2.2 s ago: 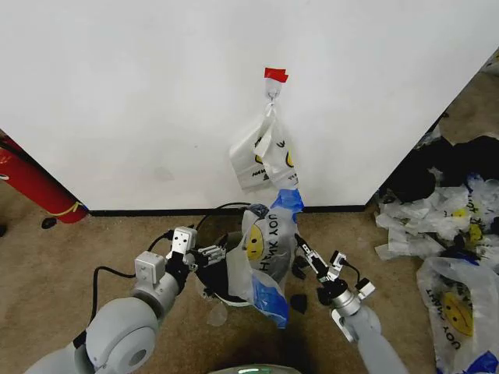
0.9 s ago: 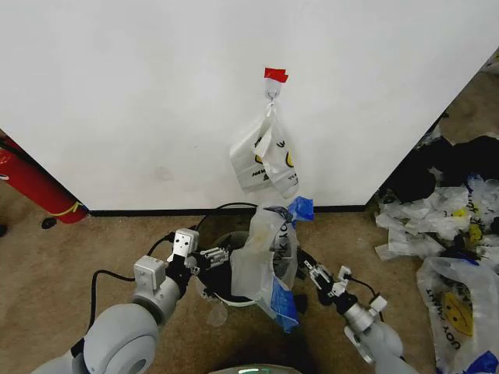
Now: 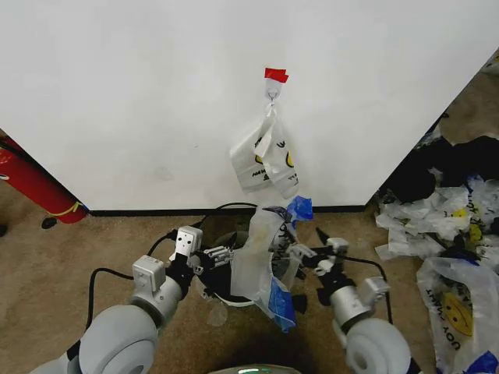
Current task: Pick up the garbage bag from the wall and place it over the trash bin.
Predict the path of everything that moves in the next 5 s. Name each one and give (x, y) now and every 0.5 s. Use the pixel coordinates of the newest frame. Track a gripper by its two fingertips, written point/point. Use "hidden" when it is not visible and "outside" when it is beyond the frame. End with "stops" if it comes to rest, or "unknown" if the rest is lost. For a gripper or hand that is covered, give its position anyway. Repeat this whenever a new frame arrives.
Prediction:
translucent smiley garbage bag with blue handles: (268, 259) (268, 259) (268, 259) (267, 259) (267, 259) (268, 258) (271, 256) (274, 252) (276, 249) stops
robot's left gripper: (201, 223)/(235, 232) (202, 228)/(235, 237) (202, 228)/(235, 238) (202, 228)/(235, 237) (202, 228)/(234, 237) (202, 229)/(235, 238) (202, 224)/(235, 233) (211, 221)/(245, 232) (232, 226)/(264, 242) (259, 233)/(292, 254) (265, 235)/(292, 259)
robot's right gripper: (320, 225)/(294, 225) (312, 240)/(286, 237) (299, 247)/(271, 242) (298, 254)/(270, 249) (294, 255)/(269, 250) (286, 255)/(277, 253) (282, 253)/(282, 253) (284, 238)/(283, 238) (285, 239)/(285, 239) stops

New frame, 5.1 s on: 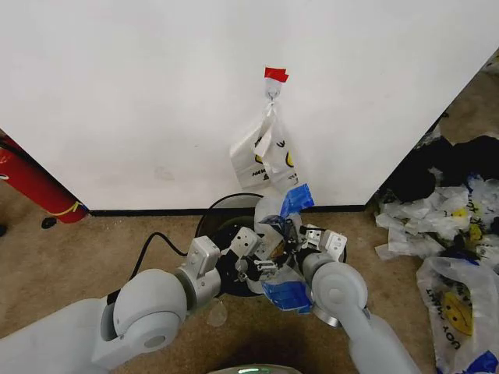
translucent smiley garbage bag with blue handles: (280, 249) (272, 245) (265, 242) (257, 239) (245, 239) (242, 241) (249, 247) (252, 249) stops
robot's left gripper: (264, 236)/(289, 257) (269, 234)/(277, 239) (254, 223)/(254, 223) (217, 214)/(217, 214) (185, 216)/(185, 216) (170, 218)/(170, 218) (199, 213)/(212, 217) (209, 206)/(241, 219) (254, 226)/(286, 245) (263, 234)/(291, 253) (263, 237)/(279, 248)

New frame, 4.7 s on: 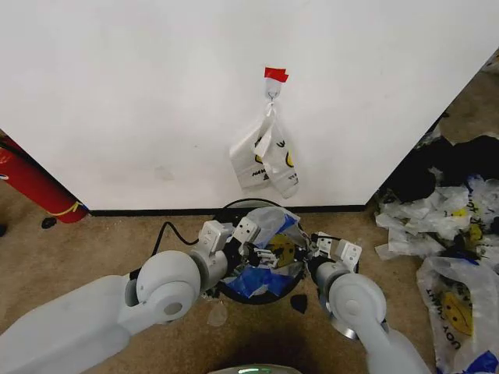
translucent smiley garbage bag with blue handles: (253, 251) (254, 252) (253, 256) (253, 262) (260, 266) (259, 266) (255, 265) (258, 265) (260, 266) (263, 261) (268, 257)
black mesh trash bin: (254, 251) (254, 252) (250, 256) (243, 266) (239, 281) (238, 282) (234, 285) (238, 285) (241, 280) (244, 276) (249, 272)
robot's left gripper: (257, 230)/(283, 248) (265, 238)/(275, 245) (262, 233)/(262, 233) (265, 198)/(265, 198) (256, 191)/(256, 191) (232, 197)/(232, 197) (232, 194)/(232, 194) (212, 205)/(212, 205) (193, 185)/(208, 195) (189, 187)/(217, 200) (195, 177)/(227, 192)
robot's right gripper: (296, 244)/(296, 244) (295, 244)/(294, 244) (294, 244)/(294, 244) (287, 250)/(287, 250) (282, 254)/(282, 254) (282, 251)/(282, 251) (277, 251)/(277, 251) (281, 247)/(281, 247) (284, 247)/(284, 247) (287, 246)/(287, 246) (293, 245)/(293, 245)

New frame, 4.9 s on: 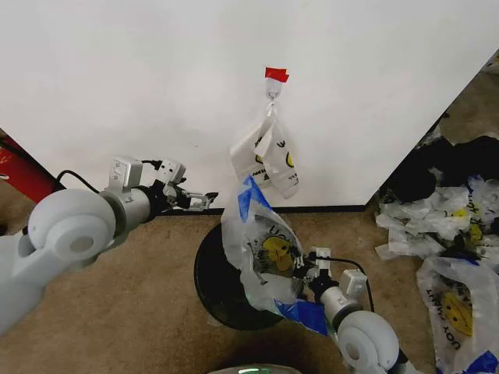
translucent smiley garbage bag with blue handles: (267, 258) (271, 256) (275, 254) (272, 253) (267, 249) (257, 239) (252, 235) stops
black mesh trash bin: (249, 273) (252, 268) (255, 264) (252, 264) (251, 265) (252, 264) (254, 259) (259, 252) (258, 252) (262, 249) (266, 247)
robot's left gripper: (187, 179)/(217, 192) (234, 209)/(268, 227) (235, 217)/(265, 231) (233, 217)/(246, 223) (227, 210)/(227, 210) (204, 206)/(204, 206) (194, 208)/(194, 208) (194, 228)/(195, 228) (193, 237)/(193, 237) (185, 228)/(196, 232) (153, 209)/(181, 218)
robot's right gripper: (291, 246)/(291, 246) (298, 243)/(298, 243) (299, 243)/(299, 243) (296, 243)/(296, 243) (295, 244)/(295, 244) (296, 243)/(295, 243) (298, 235)/(298, 235) (304, 231)/(304, 231) (302, 231)/(302, 231) (306, 231)/(306, 231) (309, 230)/(309, 230)

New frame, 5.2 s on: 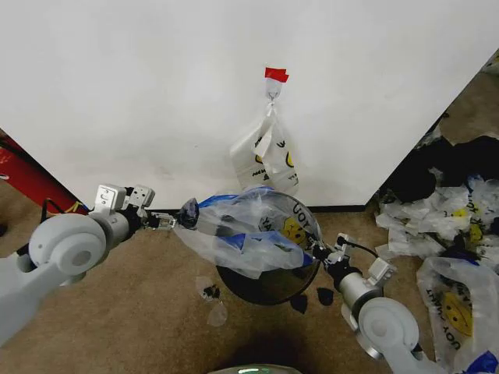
translucent smiley garbage bag with blue handles: (250, 232) (255, 230) (256, 230) (255, 233) (253, 235) (253, 235) (254, 232) (258, 227) (271, 235) (267, 234) (267, 233)
black mesh trash bin: (266, 248) (271, 243) (269, 243) (267, 247) (266, 249) (264, 249) (265, 245) (271, 238) (278, 229) (269, 231) (270, 231)
robot's left gripper: (147, 204)/(177, 213) (156, 227)/(185, 221) (175, 200)/(207, 200) (241, 212)/(274, 231) (233, 224)/(263, 241) (243, 230)/(257, 237) (255, 238)/(255, 238) (250, 262)/(250, 262) (250, 301)/(250, 301) (263, 304)/(263, 304) (233, 288)/(233, 288)
robot's right gripper: (310, 230)/(310, 230) (313, 230)/(313, 230) (313, 230)/(313, 230) (309, 231)/(309, 231) (308, 232)/(308, 232) (306, 232)/(306, 232) (307, 232)/(307, 232) (314, 228)/(314, 228) (321, 224)/(320, 224) (313, 225)/(313, 225) (315, 227)/(315, 227)

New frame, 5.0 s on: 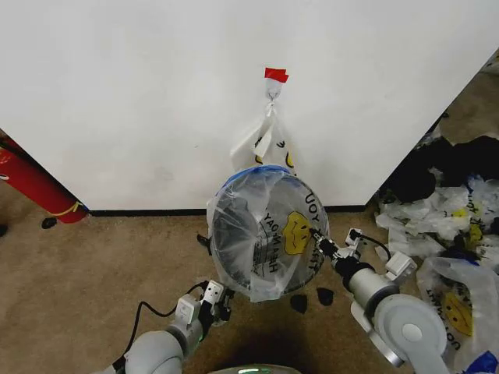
translucent smiley garbage bag with blue handles: (267, 233) (271, 235) (272, 239) (274, 225) (276, 229) (270, 236) (265, 237) stops
black mesh trash bin: (270, 231) (276, 235) (275, 240) (277, 226) (278, 231) (271, 237) (265, 239) stops
robot's left gripper: (233, 288)/(233, 288) (228, 287)/(238, 294) (211, 292)/(236, 302) (241, 263)/(248, 266) (224, 280)/(225, 280) (225, 266)/(234, 269) (255, 238)/(255, 238) (264, 238)/(264, 238) (271, 232)/(271, 232) (278, 232)/(278, 232) (279, 227)/(279, 227)

